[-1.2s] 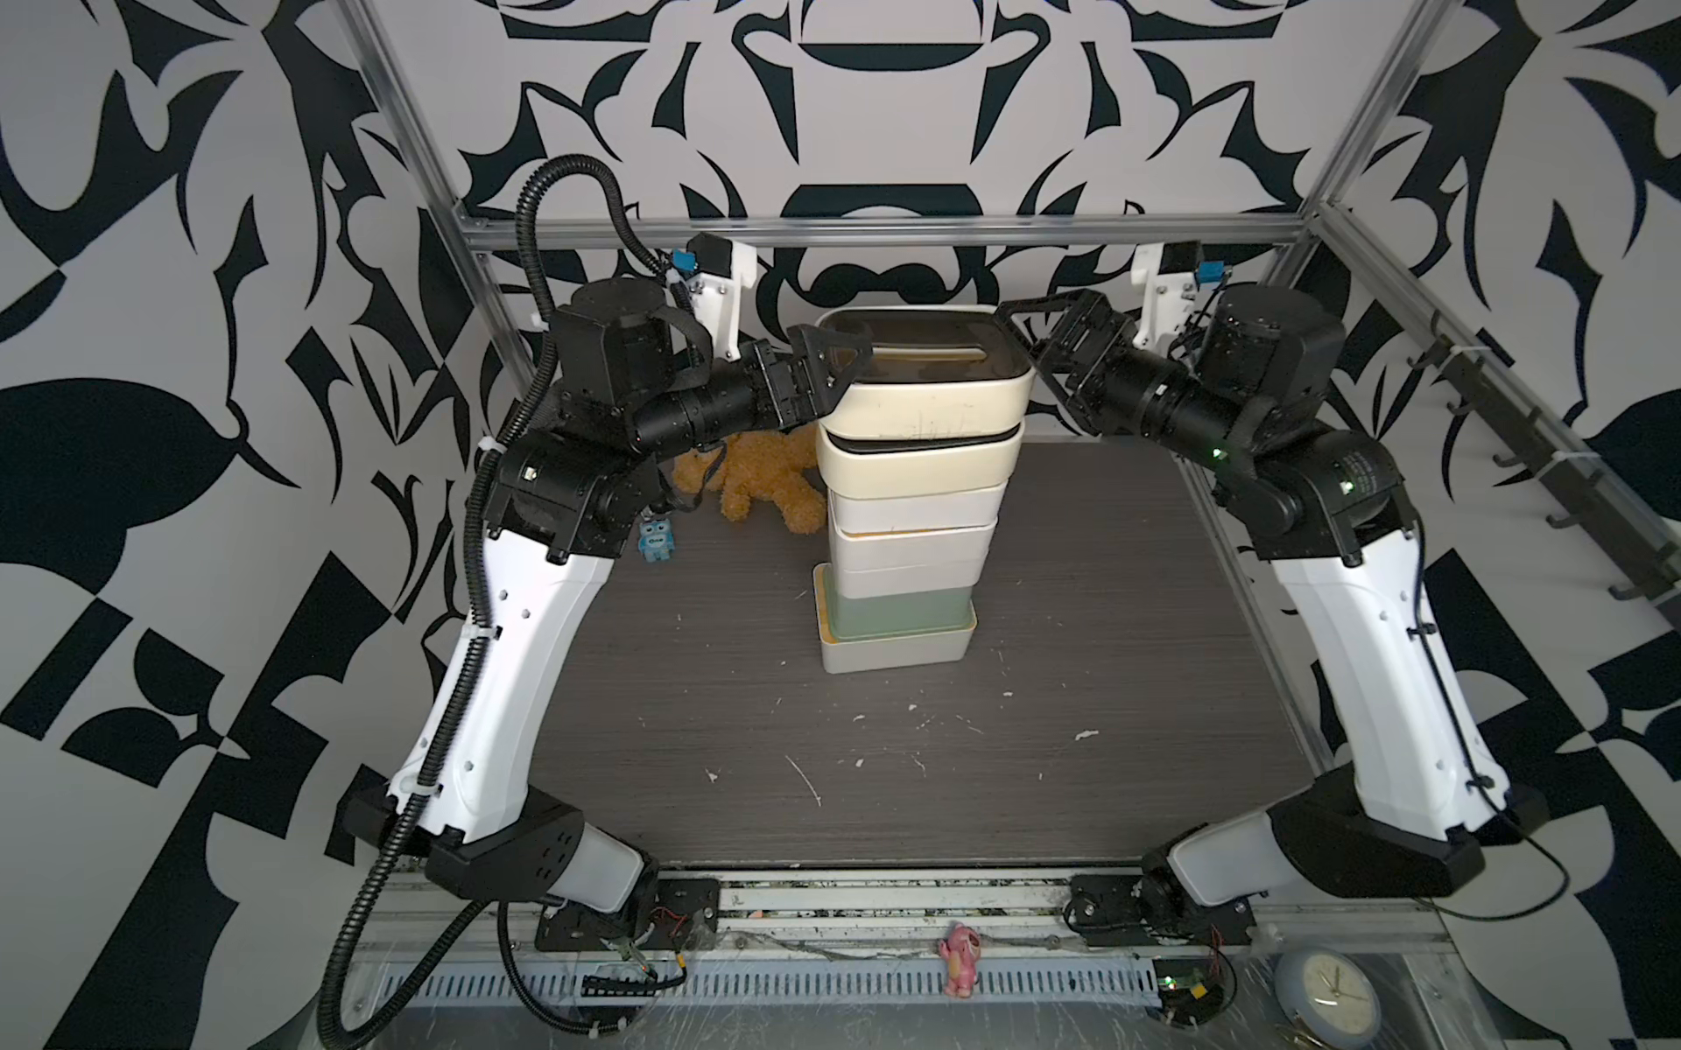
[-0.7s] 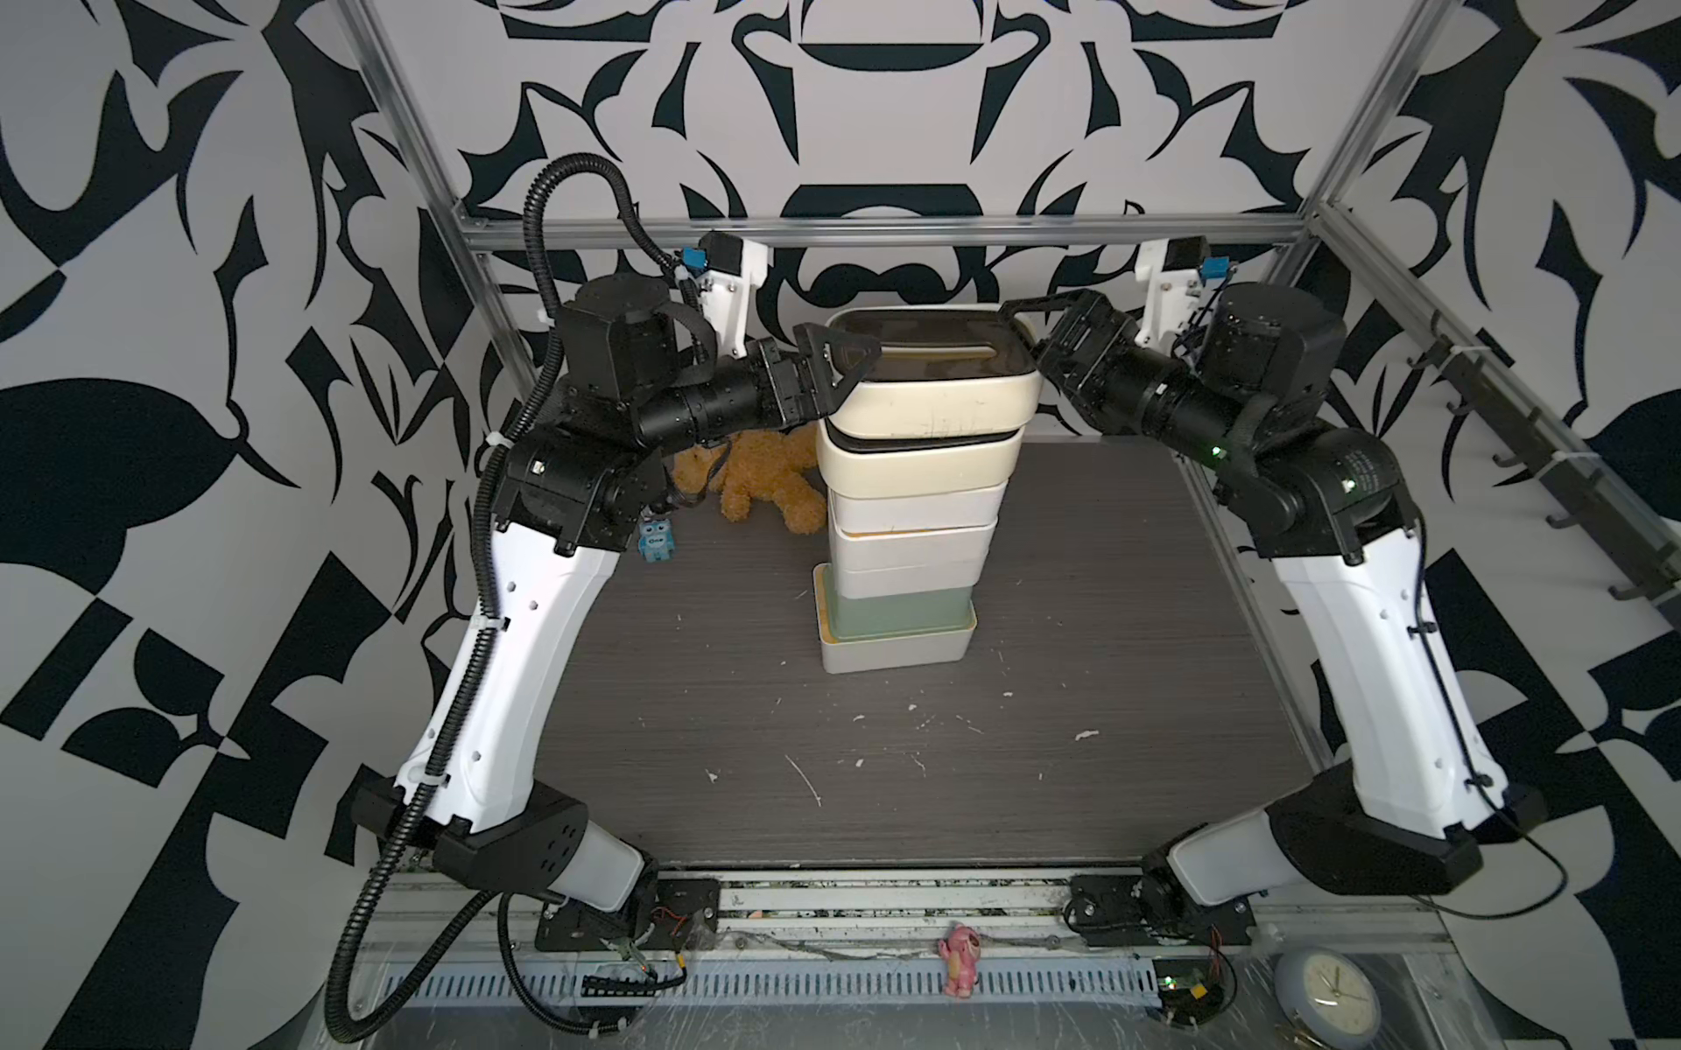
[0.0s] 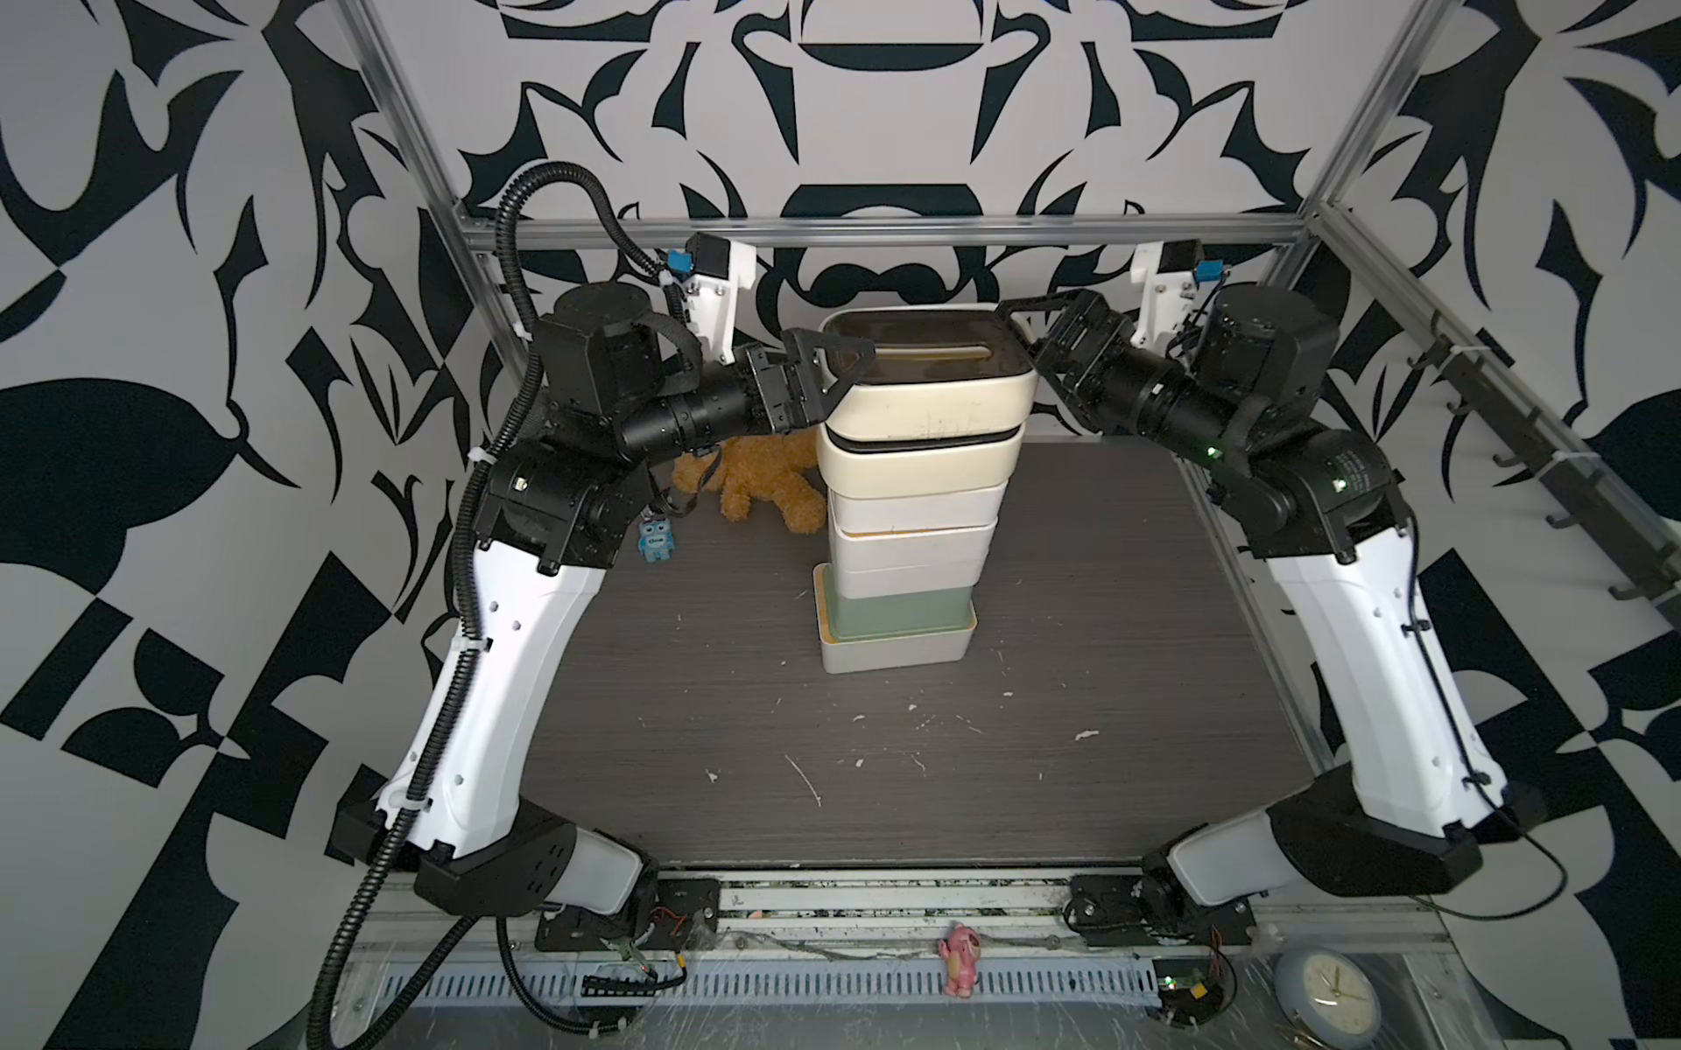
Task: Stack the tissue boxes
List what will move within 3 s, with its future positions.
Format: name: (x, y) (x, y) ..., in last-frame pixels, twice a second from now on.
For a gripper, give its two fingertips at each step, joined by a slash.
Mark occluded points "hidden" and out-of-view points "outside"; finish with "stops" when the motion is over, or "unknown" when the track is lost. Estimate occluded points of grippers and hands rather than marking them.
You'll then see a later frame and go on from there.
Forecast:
robot's left gripper: (819, 365)/(875, 354) (784, 367)/(850, 360) (694, 556)/(767, 566) (603, 648)/(674, 622) (583, 629)/(649, 605) (623, 604)/(688, 595) (631, 594)/(696, 588)
robot's right gripper: (1003, 305)/(1036, 352) (1035, 315)/(1082, 356) (1118, 479)/(1195, 493) (1105, 592)/(1173, 614) (1093, 618)/(1158, 633) (1074, 600)/(1138, 608) (1065, 602)/(1128, 605)

